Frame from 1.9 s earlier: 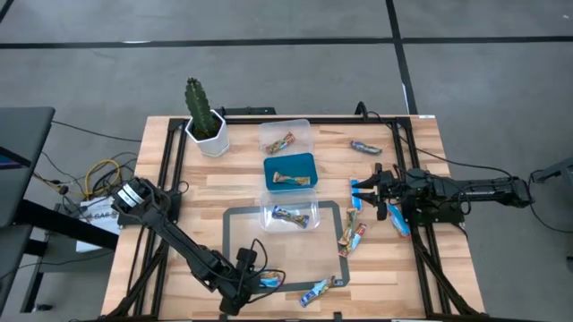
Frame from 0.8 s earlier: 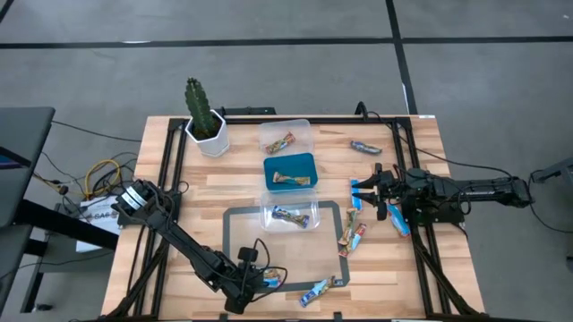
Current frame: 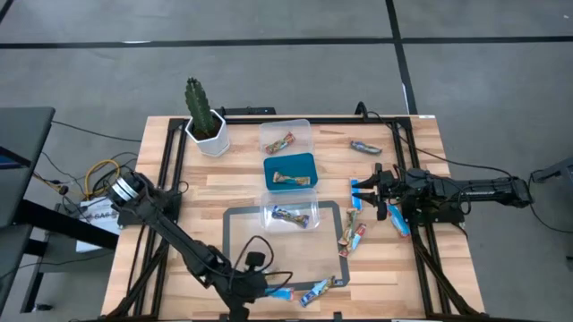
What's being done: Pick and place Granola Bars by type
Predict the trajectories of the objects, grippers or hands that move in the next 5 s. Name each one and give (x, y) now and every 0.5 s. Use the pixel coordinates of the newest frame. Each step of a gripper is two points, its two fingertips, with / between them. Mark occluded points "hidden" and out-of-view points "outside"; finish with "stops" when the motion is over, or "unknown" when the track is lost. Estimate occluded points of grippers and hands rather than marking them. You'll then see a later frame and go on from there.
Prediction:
blue and red granola bar: (277, 292) (292, 243) (288, 164) (285, 139) (282, 129) (280, 128) (280, 143) (285, 151) stops
robot's left gripper: (269, 292)/(268, 294) (288, 244)/(287, 246) (283, 169)/(283, 171) (274, 143)/(274, 145) (277, 132)/(278, 133) (274, 134)/(275, 136) (272, 131)/(275, 136) (277, 143)/(279, 149) (269, 186)/(268, 192) (252, 233)/(250, 240) (240, 257)/(237, 265)

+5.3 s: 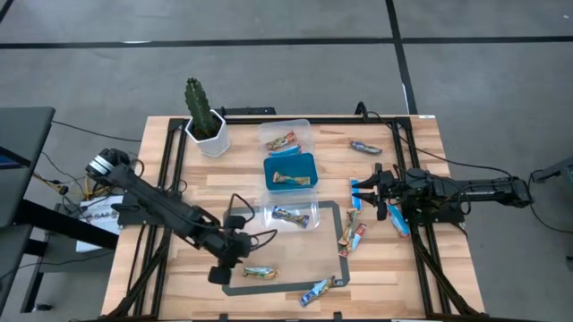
green granola bar: (261, 273) (261, 273) (261, 273) (261, 273) (268, 274) (284, 276) (289, 270) (295, 219) (294, 170) (286, 155) (289, 164)
robot's left gripper: (244, 254)/(242, 261) (255, 265)/(252, 276) (259, 266)/(255, 279) (260, 265)/(258, 272) (262, 271)/(261, 275) (281, 273)/(280, 277) (286, 269)/(284, 274) (297, 223)/(296, 227) (284, 169)/(284, 173) (279, 159)/(279, 162) (283, 167)/(283, 170)

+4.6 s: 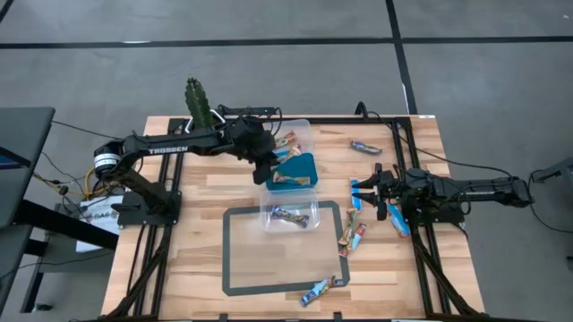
green granola bar: (286, 156) (289, 166) (286, 166) (286, 170) stops
robot's left gripper: (279, 159)/(279, 163) (282, 168)/(283, 171) (280, 168)/(280, 171) (278, 166)/(279, 173) (282, 172)/(283, 180) (279, 214)/(276, 224) (253, 275)/(247, 285) (243, 283)/(235, 293) (225, 254)/(219, 262) (221, 229)/(216, 237) (227, 206)/(224, 215)

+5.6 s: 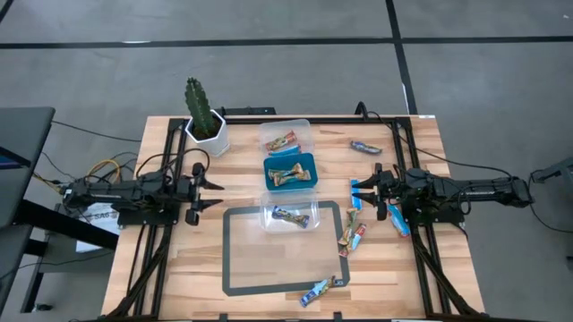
robot's right gripper: (352, 194)/(352, 188) (352, 194)/(352, 188) (352, 194)/(352, 188) (352, 187)/(352, 183) (352, 188)/(353, 183) (333, 221)/(332, 208) (332, 261)/(326, 247) (332, 284)/(324, 271) (329, 287)/(322, 274) (326, 293)/(319, 280) (327, 292)/(323, 284)

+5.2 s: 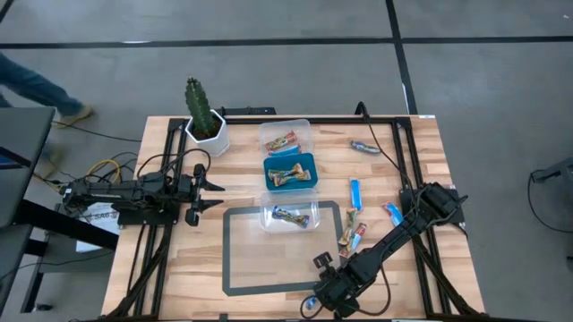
dark blue granola bar: (321, 293) (311, 293) (280, 245) (283, 193) (285, 187) (285, 193) (286, 199) (286, 205) stops
robot's right gripper: (326, 290)/(324, 286) (315, 293)/(313, 290) (283, 247)/(282, 244) (293, 186)/(294, 183) (293, 186)/(293, 183) (290, 202)/(290, 199) (291, 206)/(291, 200) (303, 214)/(303, 206) (341, 222)/(340, 214) (363, 238)/(359, 229) (364, 242)/(358, 233)

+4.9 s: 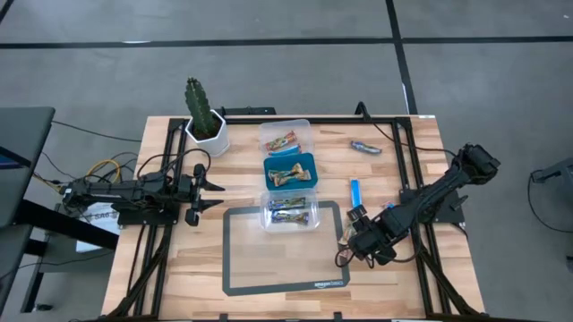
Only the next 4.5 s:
red granola bar: (353, 241) (353, 241) (353, 241) (352, 241) (344, 232) (326, 211) (307, 190) (310, 141) (313, 124) (293, 123)
robot's right gripper: (365, 242)/(359, 233) (359, 242)/(353, 233) (355, 241)/(351, 233) (353, 240)/(351, 236) (345, 245)/(344, 242) (326, 238)/(325, 234) (300, 190)/(300, 186) (302, 138)/(303, 135) (309, 121)/(311, 118) (293, 124)/(294, 121)

